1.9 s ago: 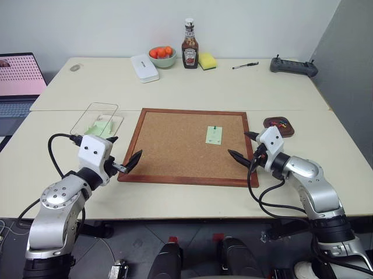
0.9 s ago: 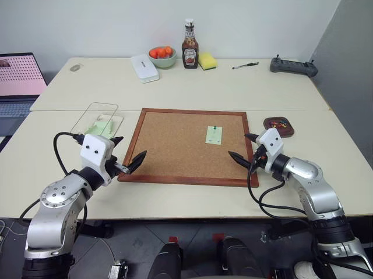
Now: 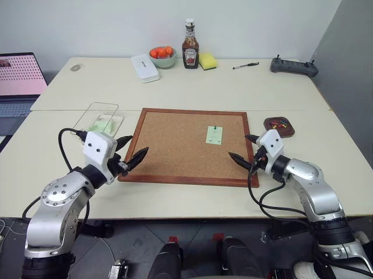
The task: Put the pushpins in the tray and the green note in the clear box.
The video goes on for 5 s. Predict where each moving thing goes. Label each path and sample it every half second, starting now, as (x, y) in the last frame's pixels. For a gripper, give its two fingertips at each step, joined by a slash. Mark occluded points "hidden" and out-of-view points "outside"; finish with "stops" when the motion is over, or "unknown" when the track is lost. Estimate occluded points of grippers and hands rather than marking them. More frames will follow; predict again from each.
green pushpin: (215, 127) (215, 127) (215, 127) (215, 127) (215, 127) (215, 127) (222, 122) (250, 117) (274, 125) (279, 127) (279, 127)
left gripper: (133, 136)/(149, 147) (164, 140)/(168, 143) (177, 144)/(178, 145) (180, 144)/(181, 145) (181, 144)/(182, 145) (181, 144)/(182, 145) (180, 144)/(182, 145) (182, 145)/(183, 147) stops
right gripper: (228, 152)/(245, 136) (228, 152)/(245, 135) (215, 148)/(231, 131) (207, 132)/(222, 120) (212, 129)/(218, 123) (214, 128)/(217, 126) (221, 122)/(222, 121) (249, 117)/(250, 116) (273, 126)/(275, 124) (276, 131)/(283, 123) (275, 133)/(286, 122)

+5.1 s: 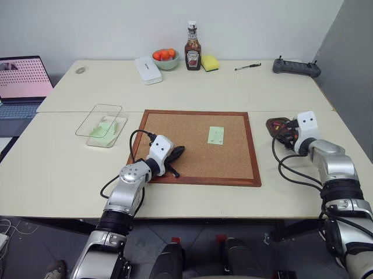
white pushpin: (220, 140) (220, 140) (220, 140) (220, 140) (218, 138) (221, 131) (249, 121) hidden hidden hidden (282, 123)
right gripper: (275, 134)/(286, 122) (247, 134)/(258, 124) (221, 139)/(230, 131) (219, 140)/(223, 137) (217, 139)/(218, 137) (220, 132)/(221, 130) (254, 123)/(256, 121) (273, 126)/(277, 123) (251, 133)/(257, 126) (228, 141)/(238, 129) (209, 144)/(220, 134)

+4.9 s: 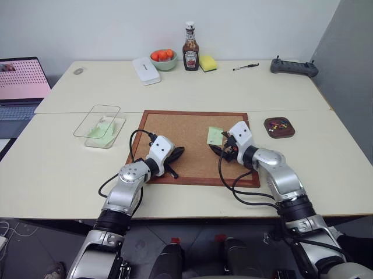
green paper note: (215, 136) (215, 136) (215, 137) (210, 130) (212, 127) (205, 127) (202, 126) (200, 126) (200, 128) (200, 130) (200, 132)
clear pushpin: (211, 141) (211, 141) (211, 141) (206, 135) (208, 133) (202, 136) (199, 137) (197, 137) (200, 131) (204, 123) (209, 116)
left gripper: (184, 147)/(185, 149) (183, 147)/(184, 149) (183, 147)/(185, 149) (179, 145)/(182, 148) (171, 140)/(176, 144) (181, 131)/(194, 133) (195, 126)/(208, 125) (204, 123)/(208, 123) (205, 124)/(206, 125) (203, 126)/(205, 127) (202, 128)/(203, 129)
right gripper: (209, 145)/(221, 133) (208, 143)/(214, 137) (209, 142)/(211, 139) (204, 135)/(206, 133) (207, 134)/(208, 131) (201, 137)/(202, 134) (198, 138)/(199, 135) (196, 138)/(197, 135) (199, 132)/(200, 129) (203, 124)/(204, 122) (207, 116)/(209, 114)

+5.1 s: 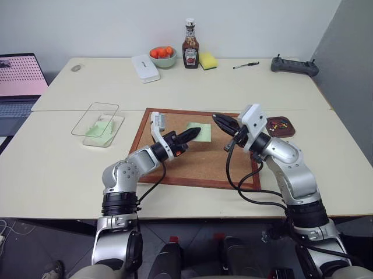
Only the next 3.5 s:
green paper note: (199, 132) (197, 134) (197, 134) (196, 134) (132, 109) (83, 107) (94, 125) (96, 130)
clear pushpin: (213, 116) (276, 129) (277, 127) (276, 127) hidden hidden hidden hidden
left gripper: (199, 127)/(201, 128) (198, 130)/(200, 131) (198, 130)/(200, 131) (198, 129)/(199, 130) (131, 105)/(133, 106) (82, 103)/(85, 105) (87, 111)/(96, 113) (81, 112)/(105, 113)
right gripper: (212, 117)/(213, 115) (275, 130)/(277, 128) (276, 128)/(277, 126) (273, 130)/(282, 123) (225, 121)/(233, 108) (185, 135)/(189, 120) stops

